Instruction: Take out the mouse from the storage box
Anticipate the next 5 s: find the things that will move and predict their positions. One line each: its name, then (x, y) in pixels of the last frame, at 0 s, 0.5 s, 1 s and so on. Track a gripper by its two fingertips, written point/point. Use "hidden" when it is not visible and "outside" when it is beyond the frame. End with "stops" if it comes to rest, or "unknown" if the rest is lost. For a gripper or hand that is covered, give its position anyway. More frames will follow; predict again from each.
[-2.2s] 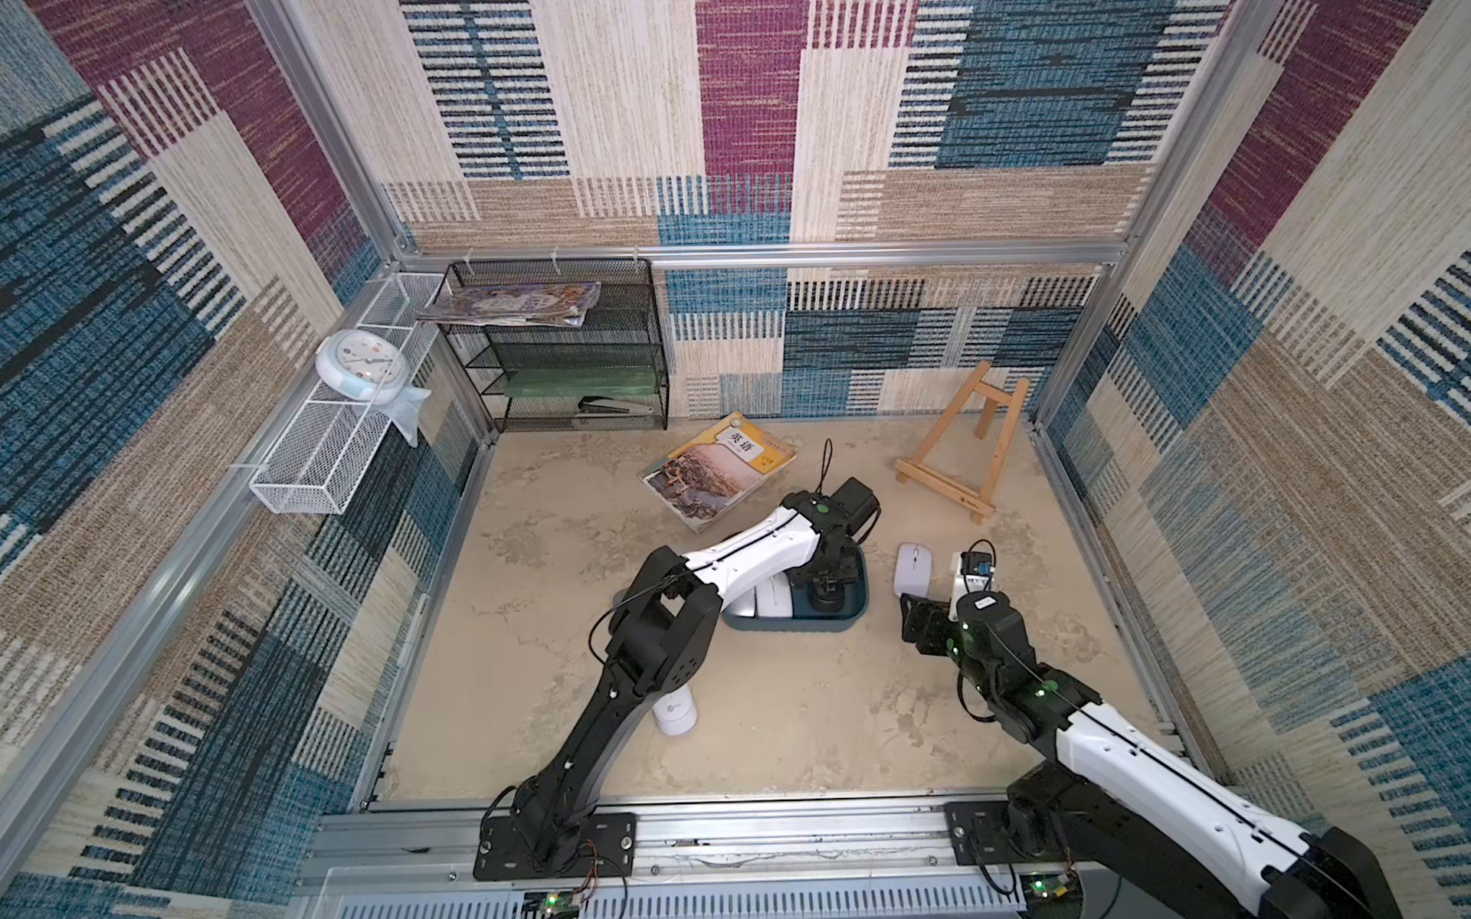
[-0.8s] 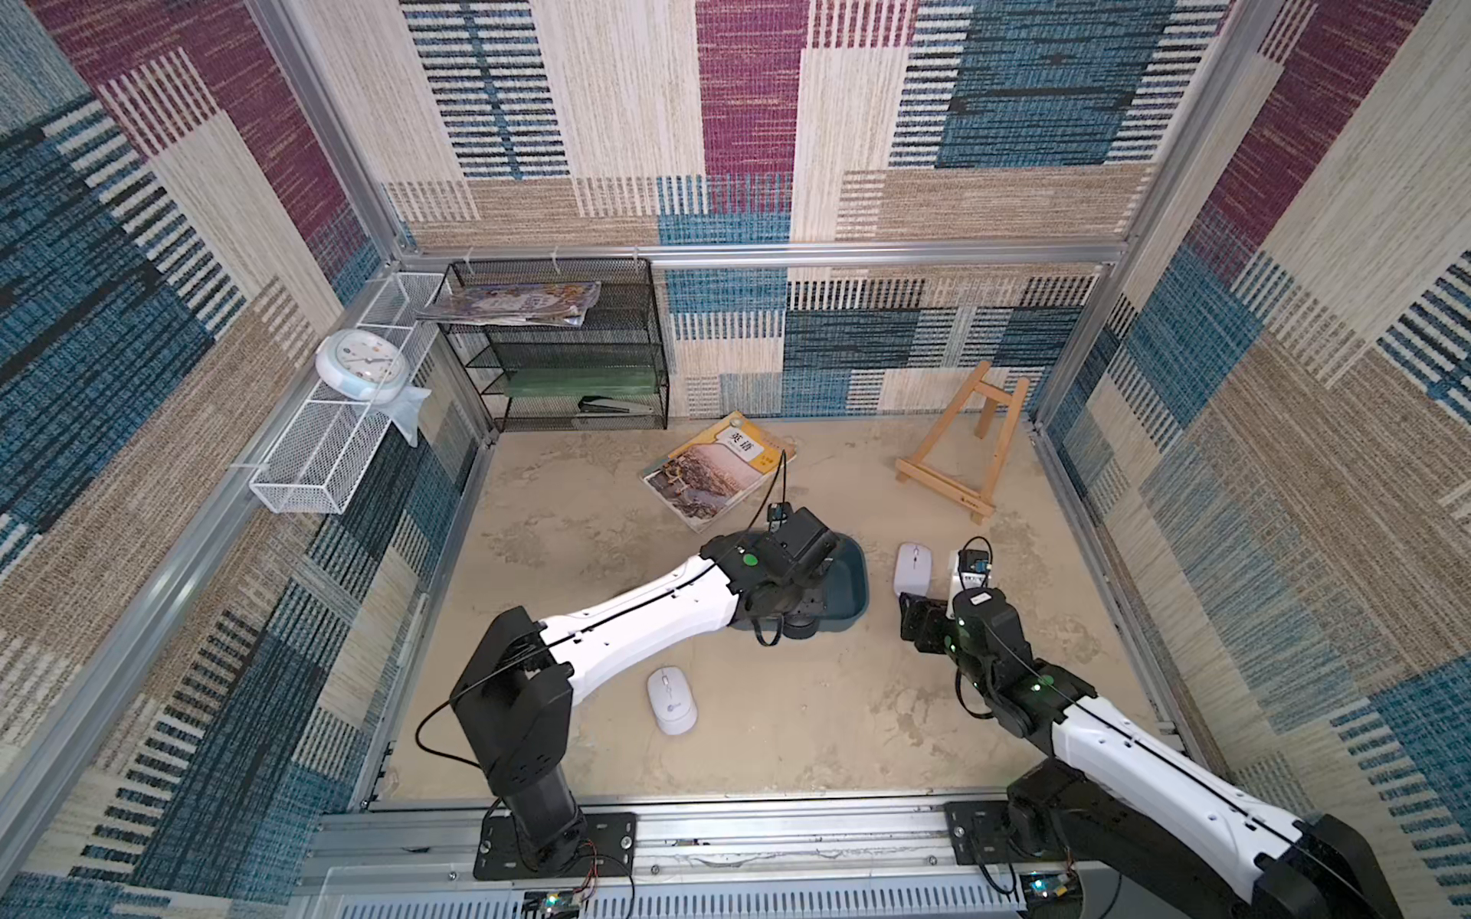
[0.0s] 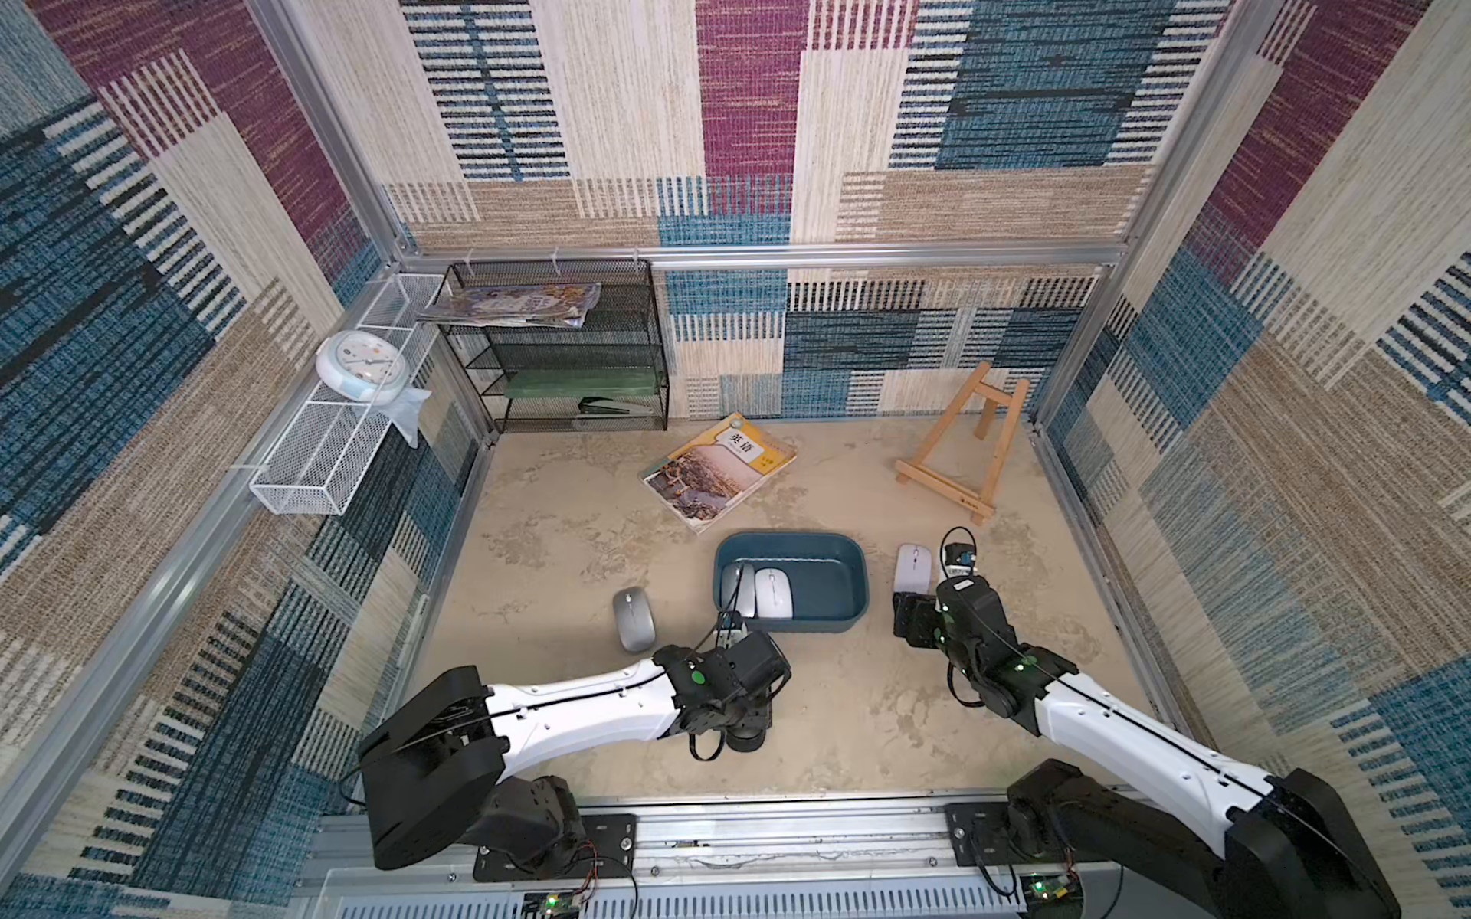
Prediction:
white mouse: (772, 593) (772, 593) (772, 593) (772, 593) (773, 593) (774, 593) (776, 592) (775, 591) (778, 591) (787, 585) (808, 595)
robot's left gripper: (728, 703)/(765, 702) (738, 706)/(780, 705) (665, 641)/(723, 637) (569, 642)/(638, 635) stops
robot's right gripper: (895, 595)/(941, 600) (895, 597)/(942, 601) (893, 593)/(940, 597) (862, 544)/(908, 548) (779, 570)/(822, 563) (751, 597)/(792, 585) (758, 596)/(791, 586) (755, 590)/(788, 580) (757, 598)/(793, 588) (766, 575)/(800, 566) (787, 588)/(823, 579)

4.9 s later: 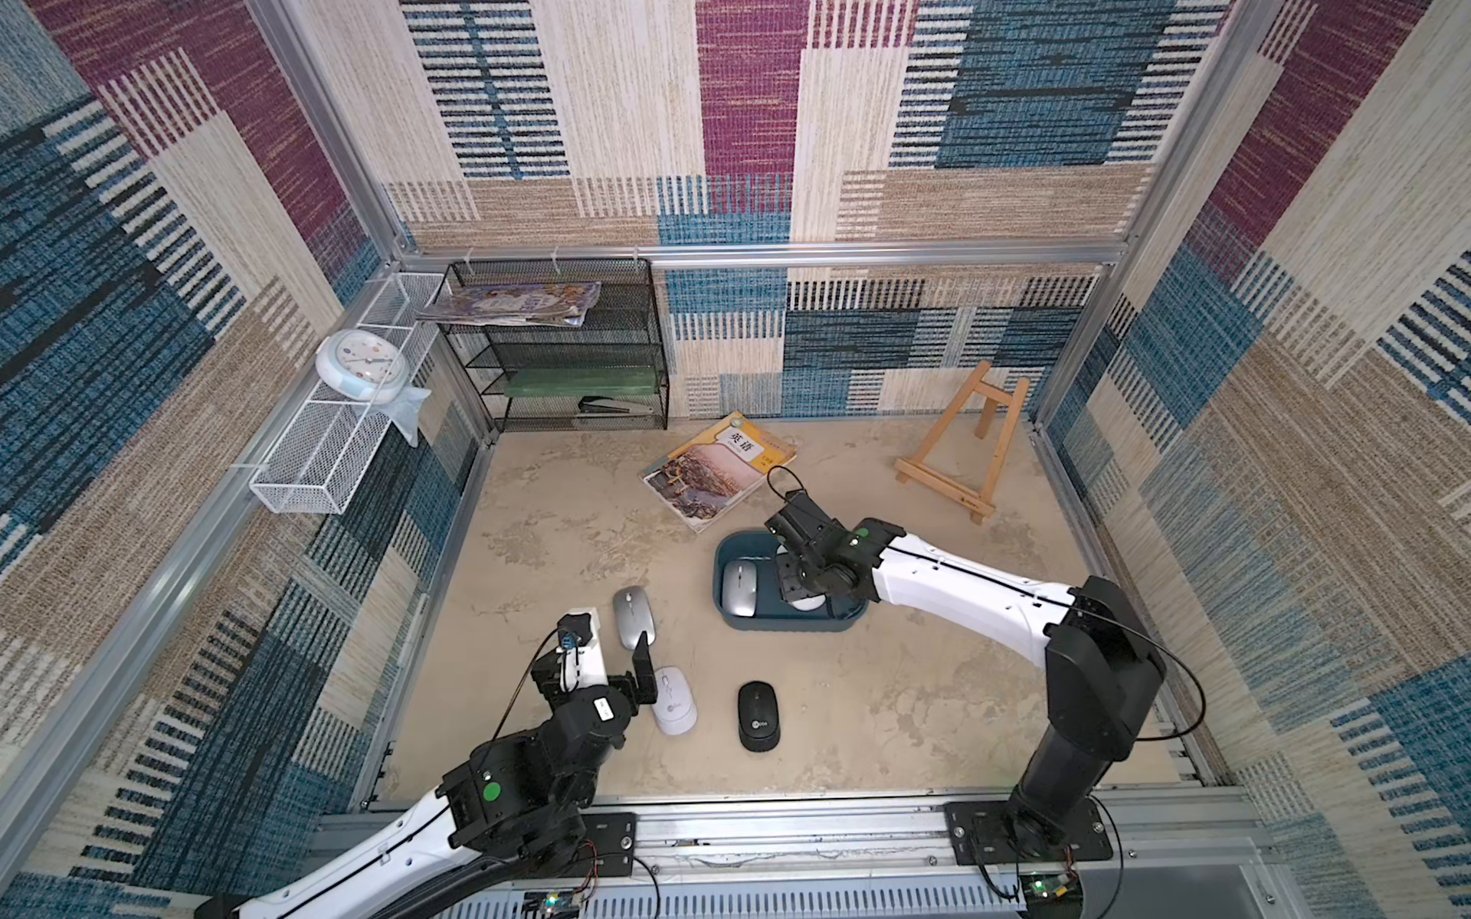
white mouse: (802, 584) (831, 643) (845, 674) (848, 689) stops
silver mouse: (738, 588) (738, 588) (738, 588) (738, 588) (738, 588) (738, 588) hidden hidden (746, 588) (761, 590) (769, 590)
robot's left gripper: (576, 638)/(645, 635) (579, 639)/(648, 637) (583, 637)/(652, 636) (585, 636)/(654, 636) (586, 637)/(655, 637) (610, 622)/(678, 627) (687, 573)/(751, 582) (734, 575)/(788, 584) (731, 590)/(779, 595) (748, 593)/(790, 597) (740, 586)/(794, 589)
robot's right gripper: (781, 578)/(817, 569) (812, 642)/(849, 633) (826, 677)/(863, 670) (827, 690)/(863, 683) (822, 685)/(868, 677) (840, 635)/(890, 627) (873, 604)/(930, 597) (887, 605)/(948, 605) stops

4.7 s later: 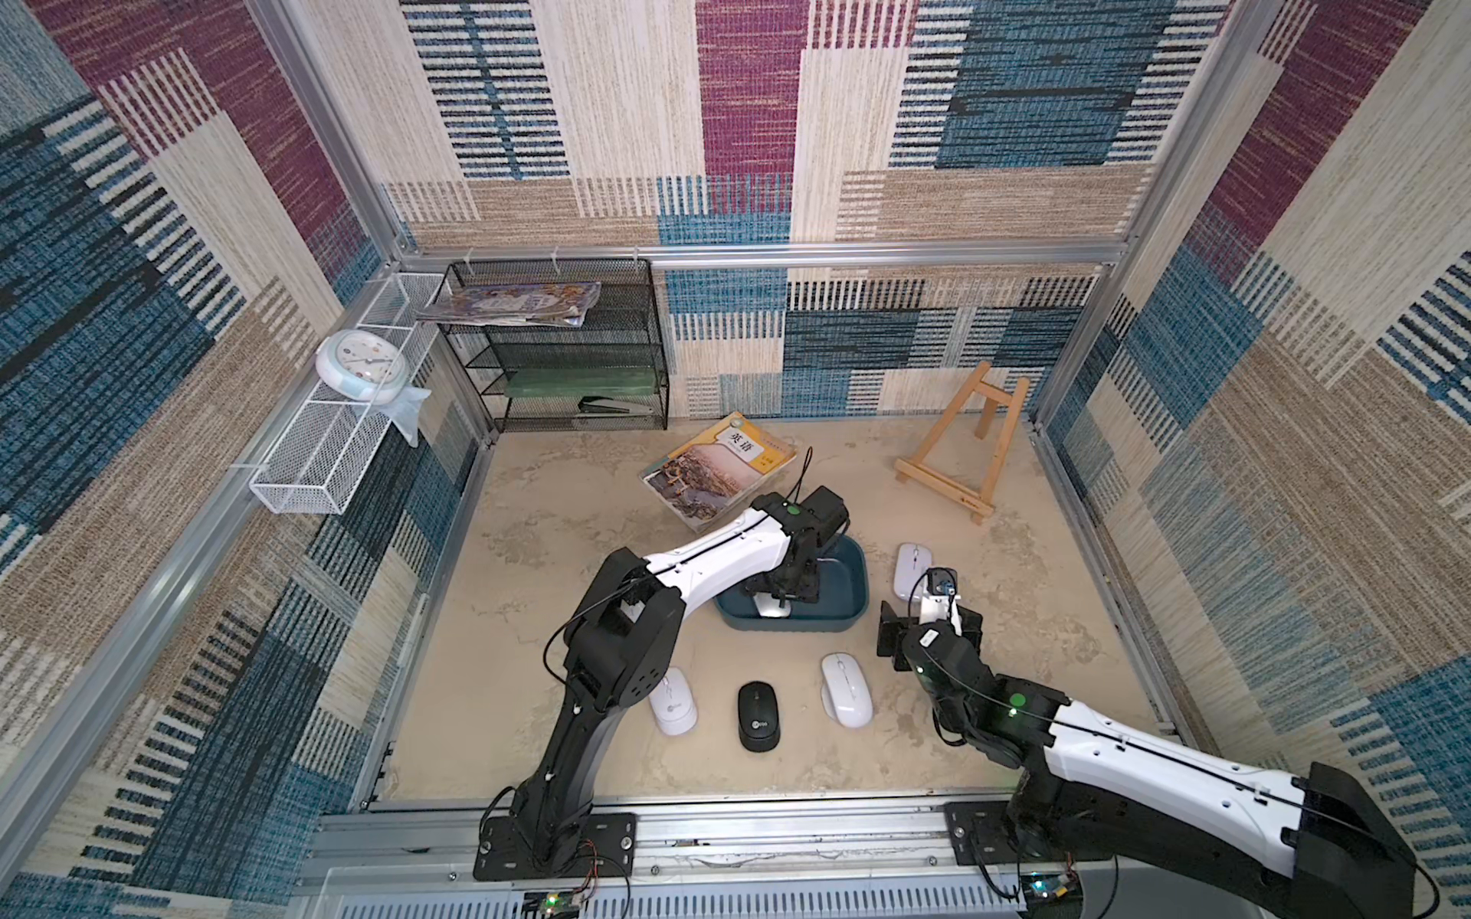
silver mouse: (768, 590) (770, 590) (771, 590) (772, 590) (780, 587) (827, 604) (861, 625) (889, 645) (912, 662) stops
robot's left gripper: (757, 590)/(800, 594) (741, 593)/(794, 596) (752, 597)/(796, 595) (756, 593)/(789, 591) (760, 585)/(794, 583) (807, 600)/(845, 602) (872, 631)/(911, 637) (893, 657)/(931, 666) (893, 657)/(939, 667) (861, 631)/(925, 647) (715, 622)/(779, 627)
robot's right gripper: (884, 605)/(944, 603) (883, 606)/(943, 604) (882, 606)/(942, 604) (880, 606)/(940, 603) (885, 583)/(947, 586) (939, 551)/(1005, 565) (1000, 545)/(1071, 564) (1012, 557)/(1085, 577) (1013, 562)/(1086, 583) (1014, 558)/(1085, 580) (949, 568)/(1019, 582)

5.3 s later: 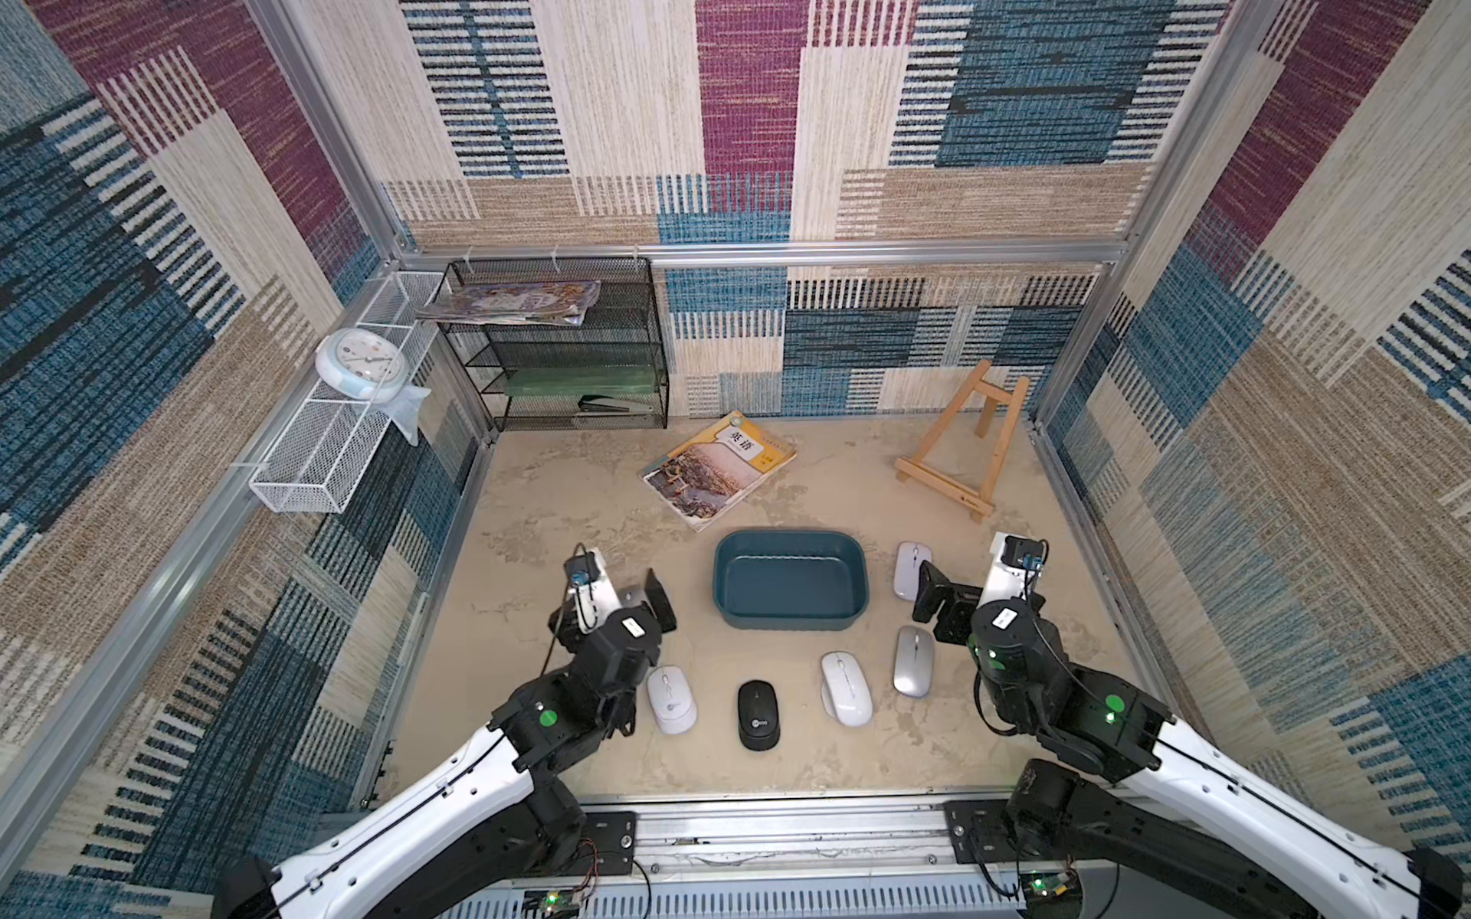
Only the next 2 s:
robot's left gripper: (586, 593)/(652, 574) (495, 611)/(555, 575) (512, 587)/(570, 564) (544, 560)/(601, 549) (541, 562)/(598, 551)
robot's right gripper: (922, 567)/(991, 578) (937, 541)/(1008, 556) (972, 527)/(1037, 550) (1002, 543)/(1065, 568) (972, 538)/(1035, 549)

